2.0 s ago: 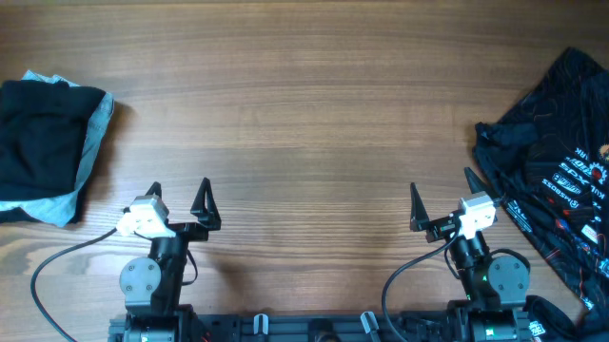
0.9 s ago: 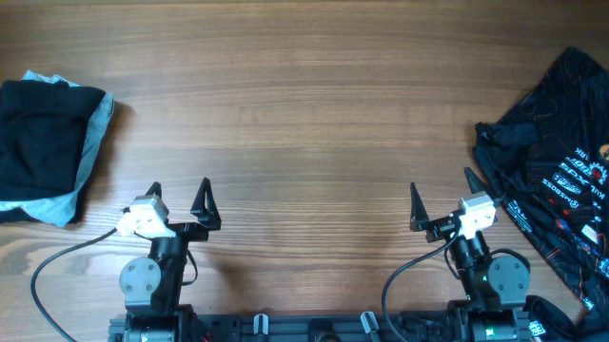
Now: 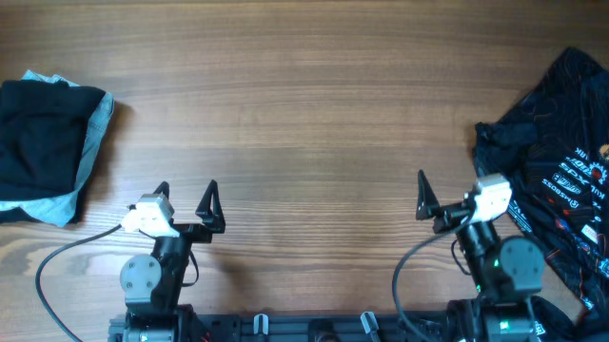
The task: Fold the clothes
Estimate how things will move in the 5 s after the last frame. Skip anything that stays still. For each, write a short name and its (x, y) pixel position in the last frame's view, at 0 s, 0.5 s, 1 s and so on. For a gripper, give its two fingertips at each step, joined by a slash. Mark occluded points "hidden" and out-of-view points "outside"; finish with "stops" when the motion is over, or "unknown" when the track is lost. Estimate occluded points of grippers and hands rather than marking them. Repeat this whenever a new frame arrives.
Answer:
black printed jersey: (565, 176) (565, 176) (565, 176) (565, 176) (492, 169) (429, 165) (404, 169) (370, 158) (336, 147) (327, 144) (316, 143)
robot's left gripper: (167, 182)/(212, 182) (172, 180)/(216, 168) (172, 172)/(216, 158) (172, 170)/(216, 156) (172, 170)/(216, 156) (177, 155)/(220, 143) (256, 164)/(293, 154) (250, 113)/(250, 113) (221, 162)/(258, 138) (301, 218)/(317, 214) (212, 179)/(212, 179)
robot's right gripper: (421, 172)/(474, 160) (409, 123)/(456, 118) (475, 128)/(506, 141) (478, 125)/(500, 135) (473, 113)/(474, 113) (288, 101)/(328, 88) (436, 114)/(480, 125) (437, 123)/(481, 135) (440, 140)/(484, 155) (440, 147)/(484, 162) (432, 174)/(471, 197)

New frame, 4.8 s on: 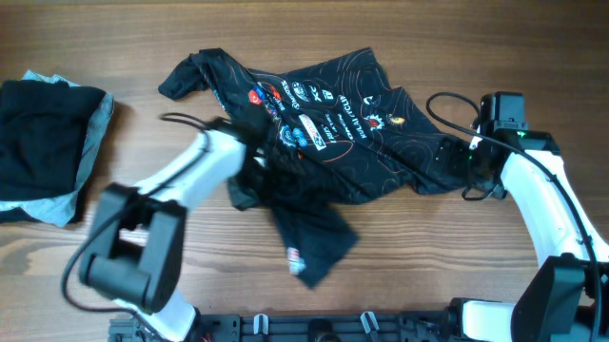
black printed jersey: (322, 143) (306, 143) (306, 142) (306, 140) (306, 140) (306, 140) (301, 131) (296, 91) (291, 50) (285, 10) (330, 106)
robot's left gripper: (276, 207)/(276, 207) (206, 187)/(206, 187) (207, 187)/(207, 187) (197, 195)/(226, 179) (249, 196)/(279, 193) (252, 186)/(258, 185) (212, 133)/(212, 133) (91, 81)/(91, 81) outside outside (216, 158)/(216, 158)
robot's right gripper: (436, 166)/(479, 183) (425, 190)/(460, 218) (440, 194)/(441, 194) (496, 153)/(497, 153) (497, 154)/(497, 155) (497, 155)/(497, 155) (491, 148)/(491, 148) (571, 76)/(572, 76) outside outside (529, 159)/(530, 159)

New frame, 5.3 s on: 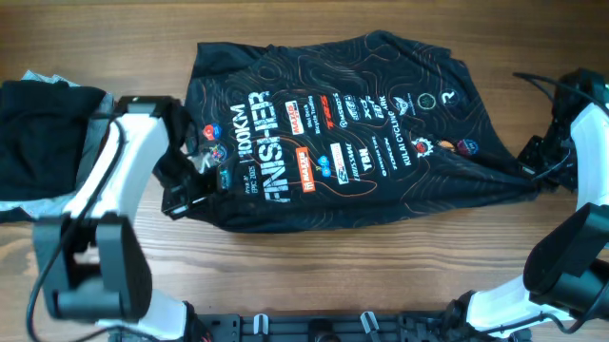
black printed jersey: (341, 139) (333, 112) (334, 113) (335, 115) (336, 114) (339, 113) (338, 124) (333, 166) stops
robot's left gripper: (220, 224)/(220, 224) (217, 134)/(217, 134) (214, 179)/(244, 163) (228, 207)/(257, 198) (233, 207)/(247, 205) (207, 132)/(240, 112) (215, 162)/(215, 162) (181, 221)/(204, 208) (182, 102)/(207, 90) (221, 103)/(221, 103) (212, 109)/(212, 109)
robot's right gripper: (539, 190)/(540, 190) (503, 117)/(503, 117) (475, 147)/(498, 157) (491, 164)/(498, 167) (492, 164)/(498, 168) (492, 165)/(498, 168) (491, 168)/(498, 171) (485, 200)/(515, 218) (469, 160)/(507, 182) (471, 155)/(502, 173) (466, 83)/(493, 92)

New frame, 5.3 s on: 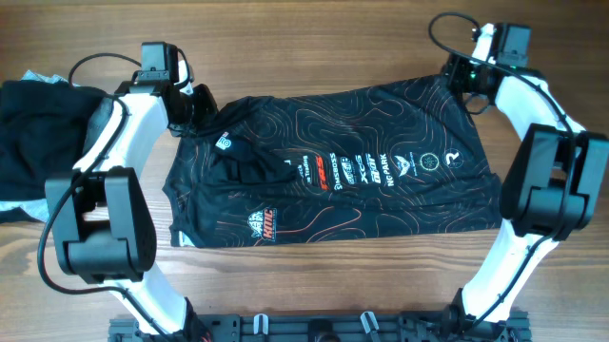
black printed jersey: (335, 169) (335, 169) (341, 196) (341, 197) (341, 197) (314, 198) (298, 199) stops
robot's left gripper: (213, 116)/(213, 116) (213, 116)/(213, 116) (192, 167)/(192, 167) (185, 209)/(195, 203) (185, 199)/(195, 193) (184, 193)/(195, 186) (184, 193)/(196, 186) (180, 184)/(200, 172) (180, 184)/(201, 171) (179, 185)/(202, 171) (192, 158)/(216, 146)
robot's right gripper: (440, 70)/(467, 78) (448, 79)/(448, 79) (517, 152)/(517, 152) (490, 182)/(530, 195) (468, 196)/(487, 200) (430, 175)/(431, 175) (332, 202)/(363, 193) (353, 199)/(386, 193) (314, 232)/(329, 223) (329, 178)/(359, 168) (310, 165)/(341, 153)

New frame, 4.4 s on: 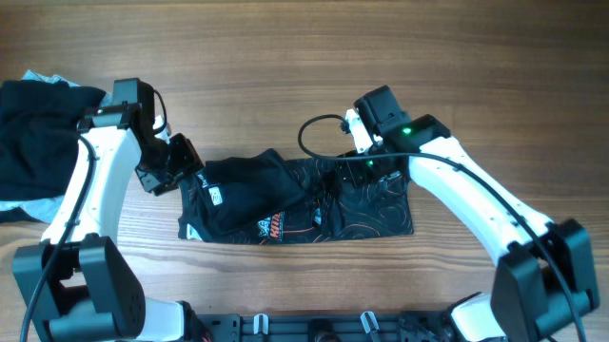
black printed jersey: (297, 199) (297, 199) (297, 199) (297, 199) (297, 199) (297, 199) (297, 199) (302, 199) (274, 196) (272, 198) (285, 200)
robot's left gripper: (179, 185)/(202, 171) (180, 168)/(204, 153) (275, 148)/(298, 146) (257, 151)/(282, 150) (276, 162)/(276, 162) (281, 178)/(309, 177) (171, 210)/(208, 190) (205, 209)/(224, 201) (149, 172)/(150, 172) (309, 182)/(313, 182) (221, 137)/(252, 126)
robot's right gripper: (338, 178)/(371, 167) (300, 180)/(325, 169) (328, 162)/(364, 152) (328, 163)/(364, 153) (329, 165)/(366, 156) (331, 167)/(369, 158) (401, 158)/(445, 174) (401, 157)/(445, 173) (401, 154)/(445, 169) (400, 152)/(445, 166) (361, 155)/(399, 157)

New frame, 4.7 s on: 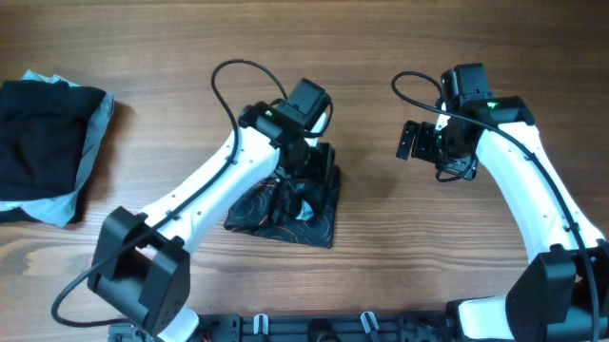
black printed jersey: (285, 201) (285, 199) (285, 197) (295, 204) (305, 211) (158, 128) (156, 130) stops
robot's left gripper: (305, 176)/(332, 178) (185, 134)/(216, 115) (157, 136)/(185, 113) (189, 141)/(226, 122) (291, 179)/(293, 179) (132, 106)/(137, 104) (157, 83)/(199, 73) (170, 151)/(213, 144) (139, 222)/(192, 209) (140, 230)/(193, 216) (140, 230)/(193, 216)
robot's right gripper: (400, 152)/(445, 167) (307, 201)/(343, 189) (311, 222)/(311, 221) (339, 200)/(377, 201) (358, 175)/(405, 180) (364, 173)/(411, 179) (370, 99)/(412, 111) (452, 119)/(499, 138) (470, 140)/(521, 157) (452, 150)/(503, 154) (432, 176)/(482, 173)

